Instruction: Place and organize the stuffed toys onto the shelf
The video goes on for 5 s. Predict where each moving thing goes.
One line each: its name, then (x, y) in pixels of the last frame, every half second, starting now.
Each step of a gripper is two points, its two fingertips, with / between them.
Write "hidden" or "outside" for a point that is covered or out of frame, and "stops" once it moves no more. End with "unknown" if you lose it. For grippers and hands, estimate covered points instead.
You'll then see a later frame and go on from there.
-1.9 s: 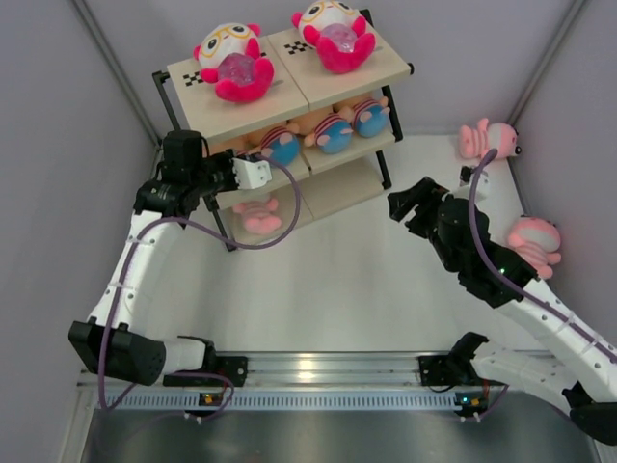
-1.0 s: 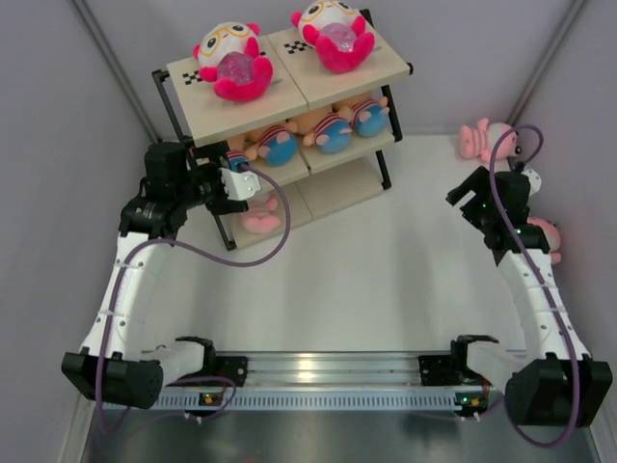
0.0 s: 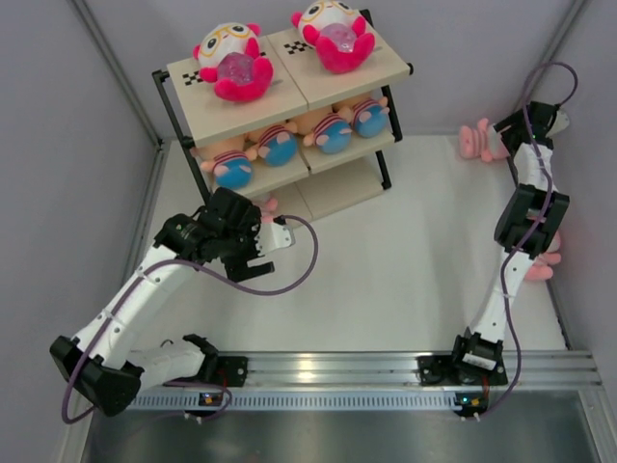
pink striped plush toy: (489, 141) (487, 140) (482, 136) (478, 135) (472, 156) (407, 200) (343, 245) (340, 241) (340, 227) (308, 200) (296, 194)
robot's left gripper: (240, 235)/(249, 271) (248, 223)/(257, 259) (249, 224)/(257, 259) (251, 221)/(259, 256) (261, 225)/(266, 260) (298, 241)/(290, 281) (326, 247)/(316, 290) (333, 259)/(324, 290) (333, 259)/(333, 259) (326, 219)/(326, 219) (310, 210)/(310, 210)
robot's right gripper: (498, 131)/(510, 151) (503, 140)/(505, 143) (495, 128)/(504, 145) (490, 137)/(491, 138) (494, 153)/(494, 154) (415, 191)/(416, 192) (345, 234)/(345, 234) (338, 227)/(339, 228) (355, 217)/(368, 221) (420, 213)/(438, 222) (417, 215)/(434, 223)

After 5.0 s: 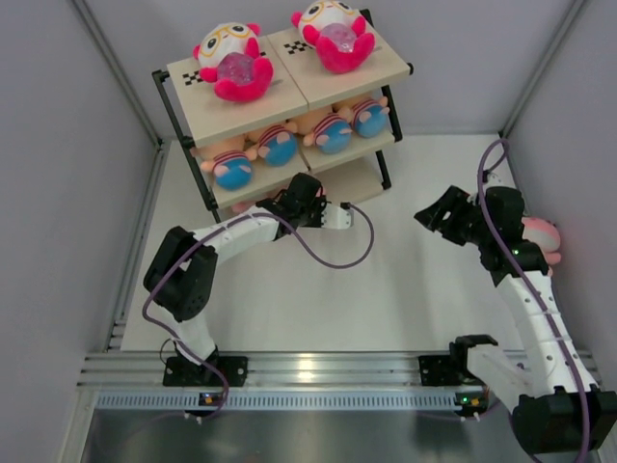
pink striped plush toy: (533, 247) (533, 247) (533, 247) (533, 247) (533, 247) (515, 241) (420, 233) (371, 228) (369, 218) hidden hidden
robot's left gripper: (310, 210)/(310, 210) (306, 199)/(306, 204) (308, 208)/(307, 228) (319, 239)/(317, 261) (316, 247)/(314, 269) (319, 250)/(319, 272) (347, 252)/(341, 290) (378, 263)/(364, 300) (370, 254)/(370, 254) (359, 220)/(359, 220) (384, 221)/(384, 221)
robot's right gripper: (417, 215)/(434, 223) (424, 213)/(443, 223) (481, 215)/(512, 238) (536, 224)/(563, 251) (530, 218)/(555, 238) (523, 221)/(523, 222) (422, 210)/(423, 210) (378, 214)/(379, 215) (379, 209)/(380, 210) (433, 196)/(451, 216) (433, 203)/(454, 221)

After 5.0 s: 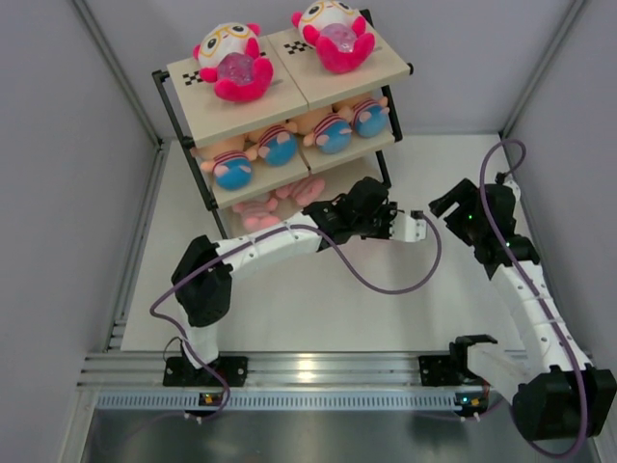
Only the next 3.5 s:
pink striped plush toy: hidden (345, 184) (351, 177) stops
robot's left gripper: (387, 221)/(387, 221) (368, 203)/(368, 203) (364, 195)/(364, 195) (356, 182)/(352, 201) (363, 189)/(356, 219) (311, 221)/(312, 257) (230, 275)/(242, 307) (210, 268)/(234, 293)
robot's right gripper: (433, 203)/(453, 222) (442, 203)/(464, 221) (442, 205)/(464, 222) (441, 208)/(462, 225) (438, 209)/(461, 226) (430, 233)/(457, 247) (429, 248)/(457, 259) (430, 248)/(458, 258)

